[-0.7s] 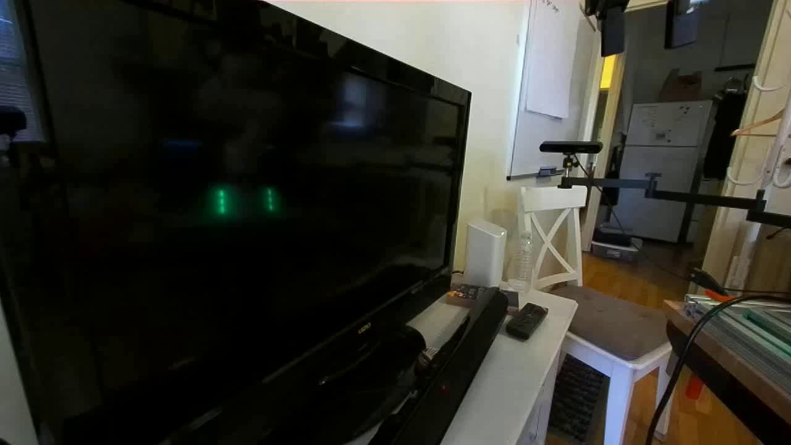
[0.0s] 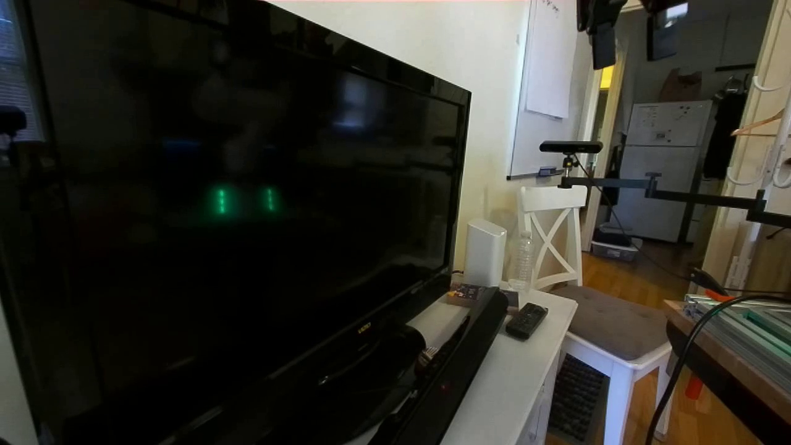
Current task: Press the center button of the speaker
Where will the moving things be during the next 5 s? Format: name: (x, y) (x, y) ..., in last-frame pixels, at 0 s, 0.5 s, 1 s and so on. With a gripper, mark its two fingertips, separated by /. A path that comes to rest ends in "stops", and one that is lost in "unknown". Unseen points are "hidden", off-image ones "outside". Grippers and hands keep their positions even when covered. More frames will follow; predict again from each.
gripper: (603, 66)/(650, 57) (559, 152)/(567, 150) (501, 228)/(500, 230) (499, 253)/(499, 253) (478, 276)/(478, 276) (454, 307)/(454, 307) (436, 328)/(435, 328) (434, 331)/(434, 331) (437, 344)/(436, 344) (428, 354)/(428, 354) (424, 357)/(423, 358)

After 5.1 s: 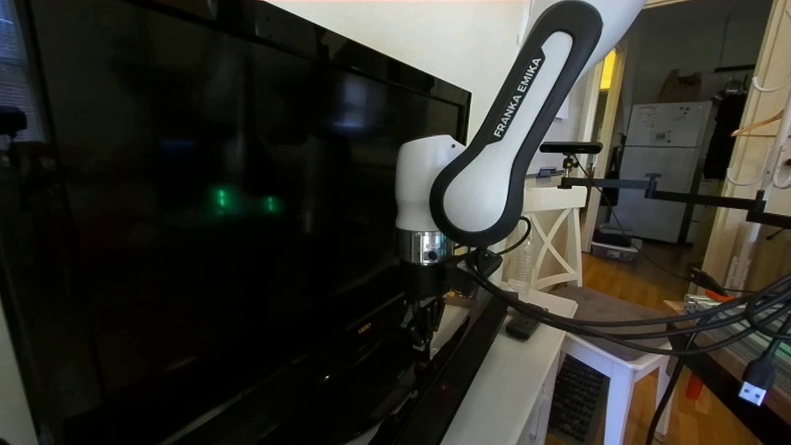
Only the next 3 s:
gripper: (423, 359)/(423, 359) (422, 363)/(422, 363) (423, 365)/(422, 365) (419, 357)/(419, 357) (416, 345)/(416, 345) (468, 338)/(459, 350) (507, 284)/(486, 307)

